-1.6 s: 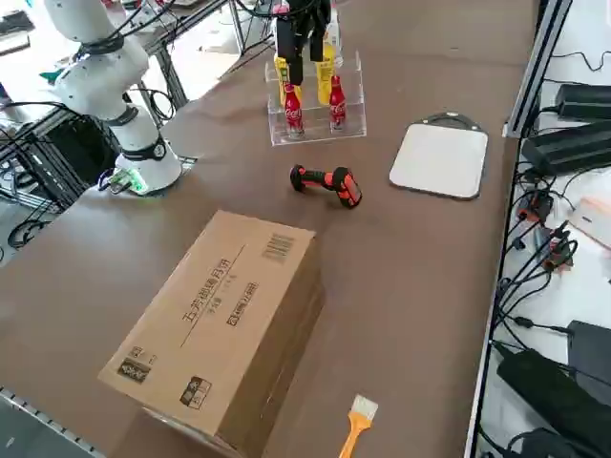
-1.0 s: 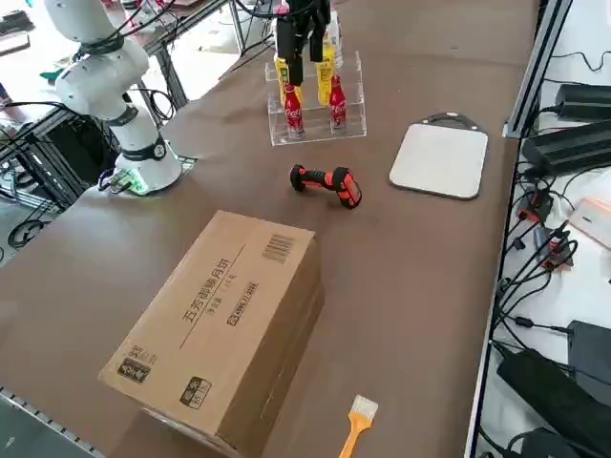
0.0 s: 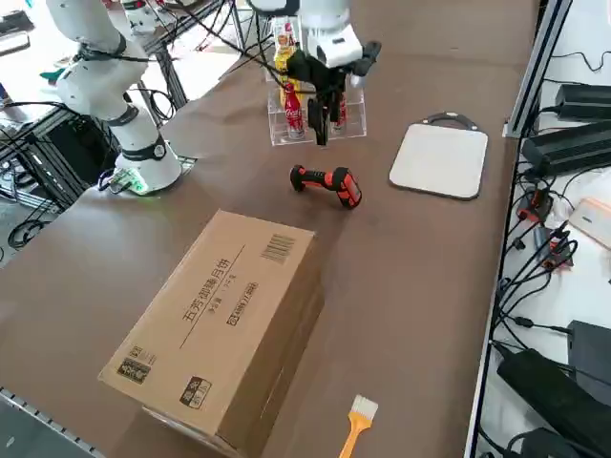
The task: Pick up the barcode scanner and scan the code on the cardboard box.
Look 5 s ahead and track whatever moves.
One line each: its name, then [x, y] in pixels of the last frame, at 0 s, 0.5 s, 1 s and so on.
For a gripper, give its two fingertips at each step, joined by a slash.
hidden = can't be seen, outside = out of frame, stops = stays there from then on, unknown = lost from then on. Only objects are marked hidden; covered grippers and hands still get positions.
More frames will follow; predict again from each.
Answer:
red and black barcode scanner: [328, 183] [328, 183] [328, 183] [328, 183] [330, 174] [332, 165] [333, 156] [305, 170] [278, 185] [250, 199] [247, 204]
gripper: [322, 144]/[335, 121] [320, 173]/[330, 152] [320, 184]/[328, 163] [322, 195]/[330, 174] [324, 196]/[329, 183] [325, 195]/[329, 185] [330, 172]/[333, 162] [311, 155]/[318, 143] [259, 194]/[268, 180] [242, 217]/[252, 202] [244, 223]/[254, 207]

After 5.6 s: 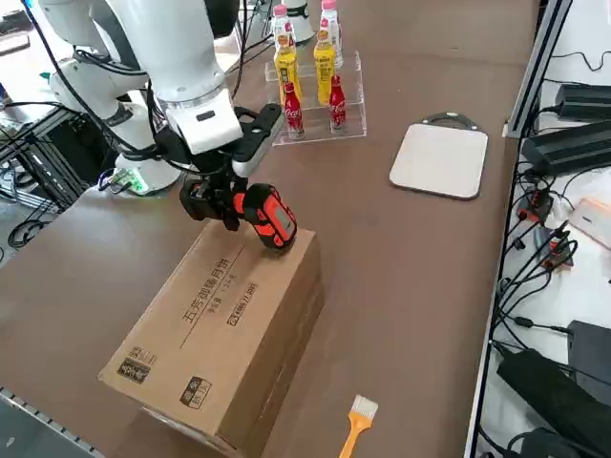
red and black barcode scanner: [243, 210] [240, 210] [238, 211] [265, 194] [301, 171] [337, 149] [339, 160] [336, 173] [337, 178] stops
gripper: [235, 226]/[245, 210] [233, 226]/[243, 210] [231, 227]/[241, 211] [234, 225]/[244, 208] [294, 172]/[301, 158] [339, 148]/[345, 137] [334, 179]/[339, 169] [333, 187]/[337, 178] [334, 194]/[338, 184] [337, 191]/[345, 170] [336, 139]/[348, 118]

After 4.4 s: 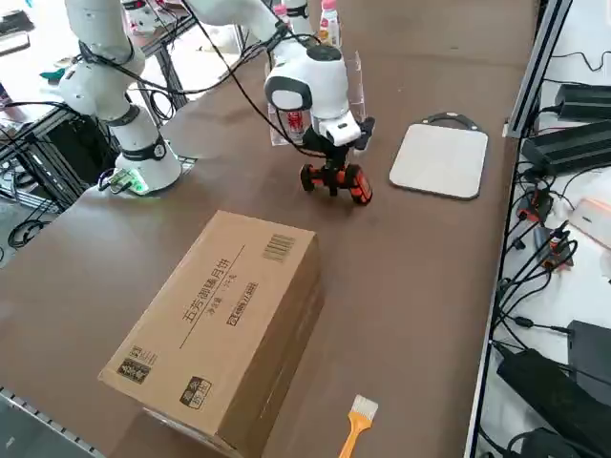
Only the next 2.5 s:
gripper: [335, 194]/[342, 177] [339, 156]/[350, 134] [321, 96]/[338, 74] [310, 70]/[331, 48] [311, 74]/[333, 52] [313, 75]/[332, 53]

